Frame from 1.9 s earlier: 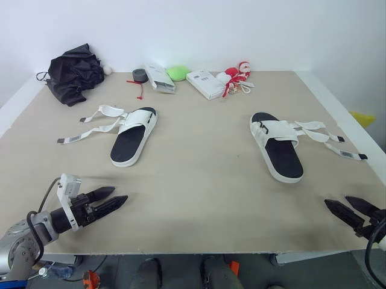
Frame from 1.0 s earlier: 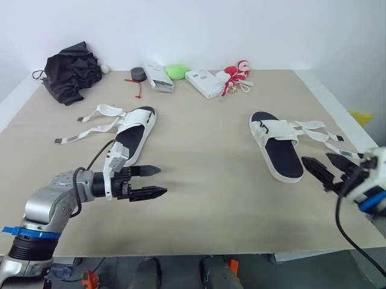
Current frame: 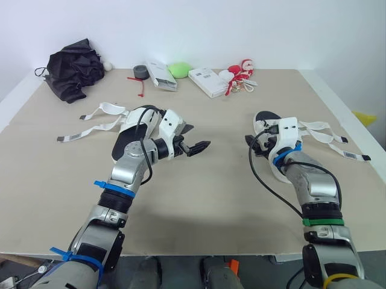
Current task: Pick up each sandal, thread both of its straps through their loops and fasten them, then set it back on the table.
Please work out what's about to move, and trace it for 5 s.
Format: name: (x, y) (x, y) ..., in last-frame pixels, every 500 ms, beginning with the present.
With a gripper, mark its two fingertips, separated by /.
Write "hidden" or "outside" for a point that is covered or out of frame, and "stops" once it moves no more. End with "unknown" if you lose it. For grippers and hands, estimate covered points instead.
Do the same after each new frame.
white and black sandal: (278, 146) (273, 143) (227, 162) (214, 169) (215, 171) (216, 173) (219, 173) stops
left gripper: (194, 126)/(211, 142) (181, 121)/(199, 136) (159, 139)/(169, 157) (160, 152)/(168, 172) (174, 163)/(177, 175) (189, 173)/(187, 176) (191, 174)/(189, 177) stops
right gripper: (245, 136)/(269, 132) (252, 133)/(266, 129) (213, 167)/(227, 155) (203, 181)/(216, 165) (204, 185)/(217, 169) (207, 188)/(219, 172) (211, 183)/(222, 167) (226, 151)/(230, 141) (225, 145)/(228, 141) (218, 150)/(222, 149) (208, 145)/(211, 146)

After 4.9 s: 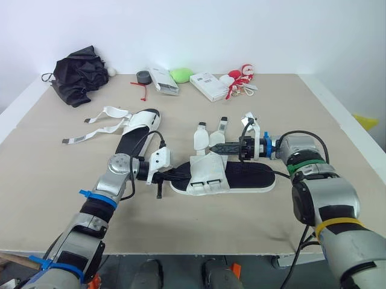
white and black sandal: (221, 174) (221, 174) (221, 174) (223, 176) (224, 178) (227, 182) stops
right gripper: (209, 149)/(212, 150) (202, 129)/(205, 132) (200, 128)/(203, 130) (201, 142)/(204, 142) (202, 157)/(204, 155) (209, 183)/(212, 164) (239, 179)/(235, 163) (243, 155)/(242, 142) (239, 142)/(242, 129) (232, 154)/(234, 140) (226, 167)/(226, 151)

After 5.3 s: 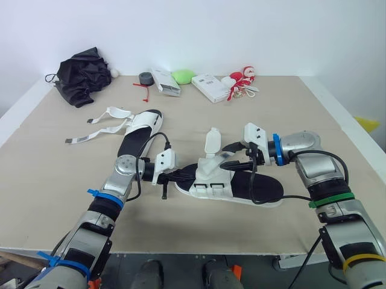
right gripper: (220, 166)/(221, 150) (225, 162)/(228, 150) (234, 155)/(238, 157) (230, 163)/(235, 158) (231, 151)/(237, 140) (226, 158)/(231, 141) (228, 165)/(227, 145) (228, 148)/(228, 134) (228, 131)/(228, 122) (226, 121)/(227, 117) (220, 143)/(220, 137)

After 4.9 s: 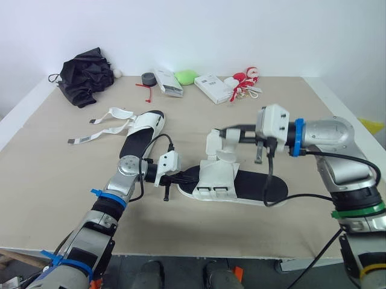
white and black sandal: (232, 183) (232, 183) (232, 183) (236, 185) (236, 185) (236, 185) (236, 185) (239, 190) (240, 192) stops
left gripper: (199, 179)/(197, 182) (199, 179)/(197, 182) (200, 179)/(198, 182) (203, 179)/(201, 183) (203, 179)/(201, 183) (203, 179)/(201, 183) (203, 179)/(201, 183) (205, 181)/(203, 184) (205, 182)/(203, 186) (205, 184)/(203, 188) (205, 185)/(203, 189)
right gripper: (219, 135)/(220, 131) (225, 175)/(221, 160) (229, 173)/(226, 140) (230, 149)/(236, 151) (238, 154)/(242, 159) (233, 163)/(238, 166) (233, 156)/(235, 155) (235, 217)/(234, 213) (241, 247)/(239, 239) (249, 256)/(247, 243) (252, 262)/(252, 246)

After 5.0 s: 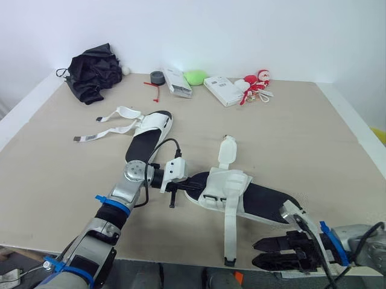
white and black sandal: (239, 195) (238, 194) (238, 193) (240, 190) (241, 187) (241, 189) (242, 192) stops
right gripper: (252, 262)/(252, 246) (227, 241)/(232, 231) (223, 233)/(226, 232) (227, 193)/(230, 193) (230, 162)/(233, 163) (230, 169)/(232, 169) (229, 175)/(232, 176) (228, 174)/(230, 175) (228, 174)/(230, 174) (229, 178)/(231, 178) (232, 178)/(235, 179)

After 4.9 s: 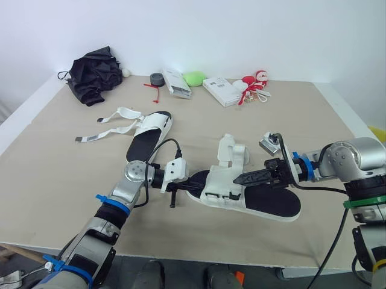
right gripper: (233, 181)/(235, 182) (229, 166)/(232, 167) (229, 170)/(231, 171) (229, 174)/(231, 175) (229, 176)/(231, 177) (230, 176)/(232, 177) (231, 176)/(234, 176) (231, 182)/(233, 182) (230, 190)/(232, 190) (229, 194)/(230, 192) (244, 197)/(245, 184)

